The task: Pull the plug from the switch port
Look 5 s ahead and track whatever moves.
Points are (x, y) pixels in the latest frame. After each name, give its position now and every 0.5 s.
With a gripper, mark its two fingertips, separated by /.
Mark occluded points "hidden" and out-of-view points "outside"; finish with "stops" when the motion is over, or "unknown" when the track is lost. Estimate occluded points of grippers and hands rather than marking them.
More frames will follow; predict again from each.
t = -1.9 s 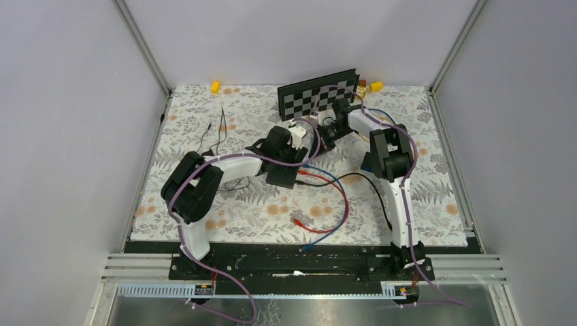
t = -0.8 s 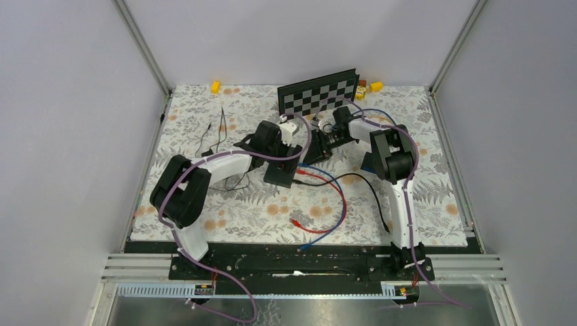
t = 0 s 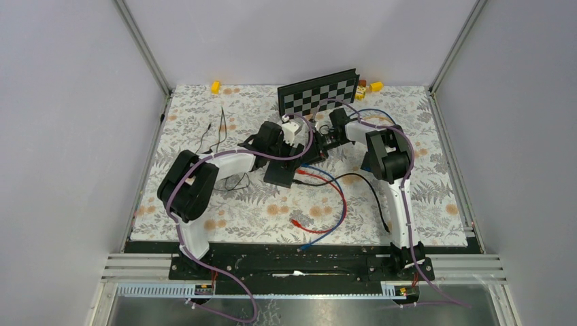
blue ethernet cable: (331, 206) (331, 206) (330, 206) (330, 206) (330, 206) (329, 206) (329, 206) (329, 206) (328, 207) (327, 207) (330, 194)
right gripper: (300, 162)/(306, 166) (299, 162)/(304, 166) (299, 163)/(303, 166) (299, 163)/(303, 166) (299, 163)/(303, 166) (299, 163)/(303, 166) (299, 163)/(303, 166) (300, 163)/(304, 166) (304, 164)/(307, 167) (311, 158)/(314, 161) (331, 133)/(335, 135)

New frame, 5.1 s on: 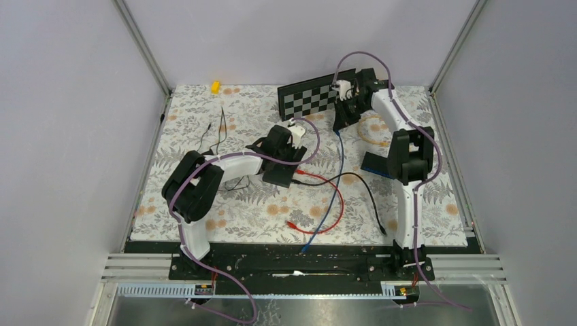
blue ethernet cable: (331, 192) (353, 153) (353, 135) (351, 128) (358, 111) (357, 119) (351, 132) (344, 132) (339, 133) (336, 137) (335, 138)
black ethernet cable: (348, 190) (343, 193) (341, 192) (340, 193) (338, 199) stops
left gripper: (276, 160)/(299, 161) (273, 157)/(296, 158) (273, 154)/(295, 152) (275, 150)/(291, 140) (273, 151)/(288, 140) (269, 153)/(282, 141) (266, 155)/(277, 141) (263, 156)/(274, 141) (262, 159)/(274, 144) (262, 164)/(273, 147) (266, 173)/(277, 150)
right gripper: (334, 130)/(338, 131) (350, 94)/(354, 96) (355, 72)/(360, 74) (353, 67)/(357, 69) (357, 67)/(362, 68) (343, 92)/(350, 94) (324, 121)/(333, 126) (312, 124)/(323, 130) (299, 124)/(314, 132) (299, 140)/(310, 151) (301, 153)/(308, 162)

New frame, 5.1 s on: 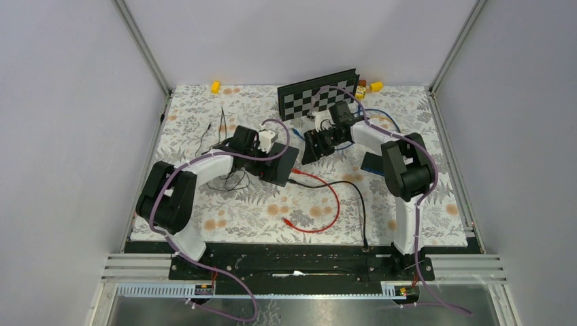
left gripper: (268, 176)/(279, 150) (270, 178)/(280, 151) (271, 178)/(281, 151) (272, 178)/(283, 151) (272, 178)/(283, 151) (272, 183)/(286, 156) (274, 190)/(292, 164) stops
right gripper: (302, 156)/(307, 165) (299, 163)/(305, 169) (298, 167)/(304, 172) stops

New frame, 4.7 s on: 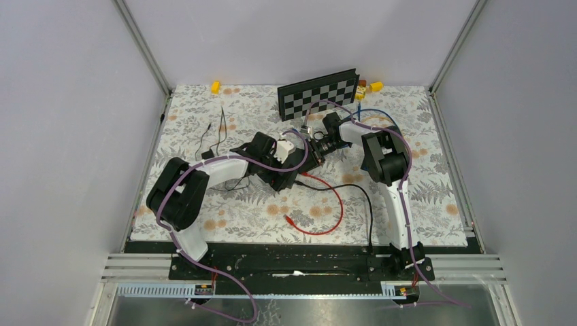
left gripper: (277, 189)/(295, 164) (277, 190)/(295, 164) (276, 191)/(294, 166) (274, 188)/(294, 164) (279, 175)/(299, 159) (282, 170)/(305, 160) stops

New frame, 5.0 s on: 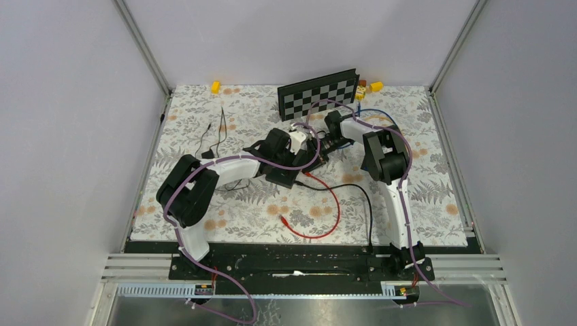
red ethernet cable: (317, 209) (324, 201) (347, 173) (372, 145) (394, 135) (414, 142) (475, 120) (437, 119) (395, 120) (357, 122) (366, 130)
black ethernet cable: (344, 202) (344, 202) (348, 196) (353, 181) (353, 170) (350, 166) (355, 182) (355, 187) (355, 191) (354, 195) (353, 196)
right gripper: (304, 171)/(307, 174) (319, 163)/(322, 165) (347, 128)/(351, 129) (378, 96)/(383, 96) (404, 87)/(409, 86) (427, 85)/(431, 84) (441, 96)/(446, 95) (415, 94)/(420, 93) (388, 91)/(392, 91) (362, 90)/(366, 90) (362, 100)/(371, 98)

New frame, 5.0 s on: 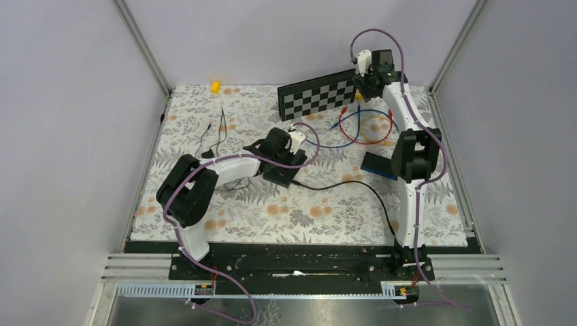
black network switch: (284, 166) (284, 165) (283, 165) (284, 165) (285, 165) (288, 165) (293, 166) (299, 166) (304, 164) stops
black ethernet cable: (353, 196) (350, 197) (348, 197) (347, 197) (348, 197) (353, 194) (361, 190) (367, 186) (372, 182) stops
left gripper: (280, 167)/(303, 161) (272, 171)/(290, 157) (264, 175)/(277, 152) (266, 179)/(278, 152) (271, 179)/(283, 152) (276, 184)/(289, 157) (280, 191)/(297, 166) (286, 188)/(303, 164) (291, 184)/(307, 159) stops
right gripper: (362, 100)/(371, 98) (340, 130)/(350, 129) (317, 159)/(330, 160) (306, 172)/(318, 173) (302, 178)/(312, 178) (302, 179)/(310, 180) (304, 178)/(310, 181) (309, 178)/(313, 181) (314, 176)/(317, 180) stops

